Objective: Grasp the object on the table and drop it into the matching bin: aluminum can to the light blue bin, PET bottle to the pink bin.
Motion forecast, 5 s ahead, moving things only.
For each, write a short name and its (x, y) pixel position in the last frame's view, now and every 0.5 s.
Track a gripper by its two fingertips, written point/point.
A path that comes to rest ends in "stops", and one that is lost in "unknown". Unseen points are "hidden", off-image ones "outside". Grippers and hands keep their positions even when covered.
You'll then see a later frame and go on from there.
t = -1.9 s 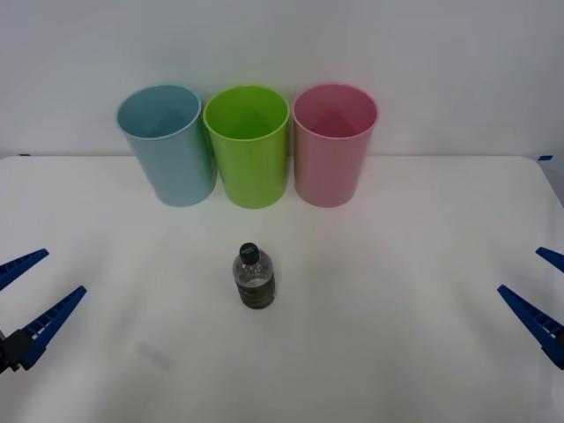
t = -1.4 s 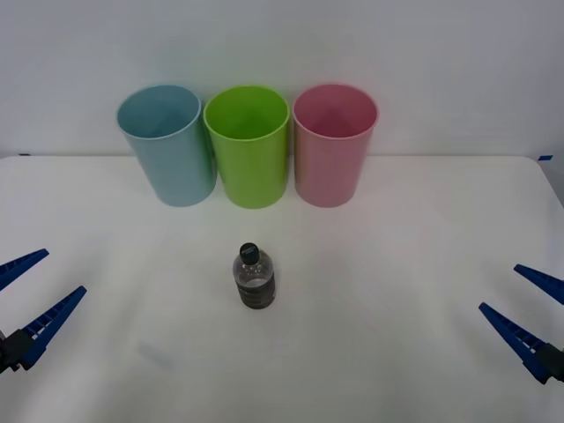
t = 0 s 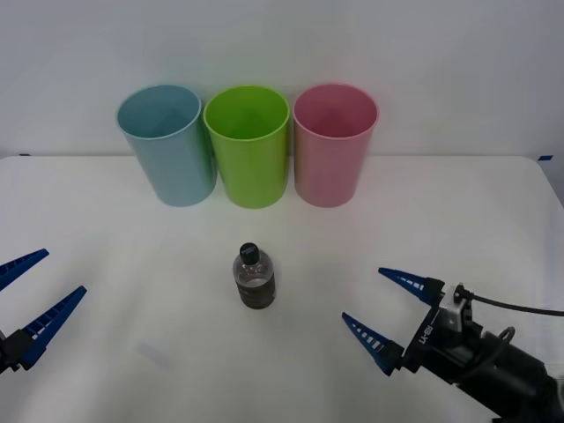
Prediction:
PET bottle with black cap: (255, 278) (255, 278) (255, 278) (255, 278) (255, 278) (255, 278) (255, 278) (256, 274) (260, 265) (265, 255) (291, 226)
robot's right gripper: (350, 313)/(382, 271) (304, 309)/(340, 269) (276, 301)/(315, 263) (256, 299)/(296, 261) (240, 295)/(280, 258) (223, 289)/(263, 254) (222, 289)/(262, 253) (231, 281)/(254, 260) (237, 273)/(246, 265) (249, 254)/(259, 246) (269, 224)/(279, 216)

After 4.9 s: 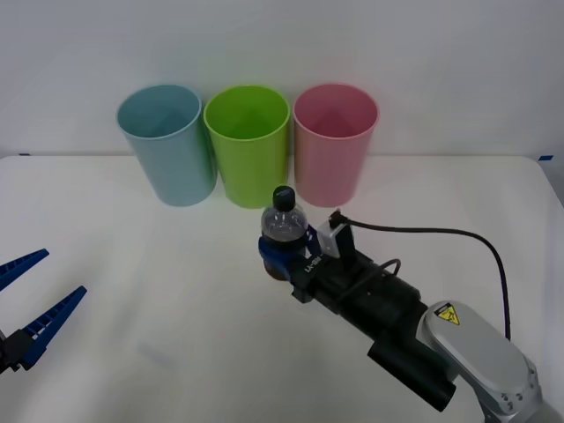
PET bottle with black cap: (284, 235) (310, 198) (335, 154) (345, 99) (356, 63) (351, 44) (349, 42) (347, 40) (339, 78) (328, 144) (330, 149)
robot's right gripper: (263, 233)/(273, 225) (286, 196)/(297, 188) (308, 154)/(318, 147) (319, 99)/(330, 94) (332, 61)/(343, 58) (330, 42)/(340, 40) (327, 39)/(338, 38) (327, 40)/(338, 39) (312, 43)/(352, 38) (308, 47)/(355, 40) (319, 76)/(366, 62)

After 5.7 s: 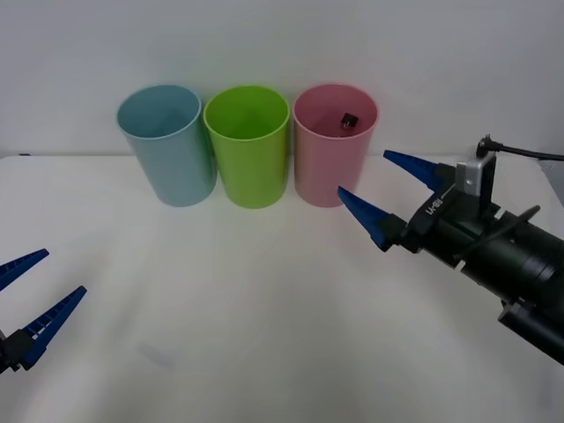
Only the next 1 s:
robot's right gripper: (342, 186)/(384, 153) (362, 253)/(401, 209) (384, 301)/(421, 253)

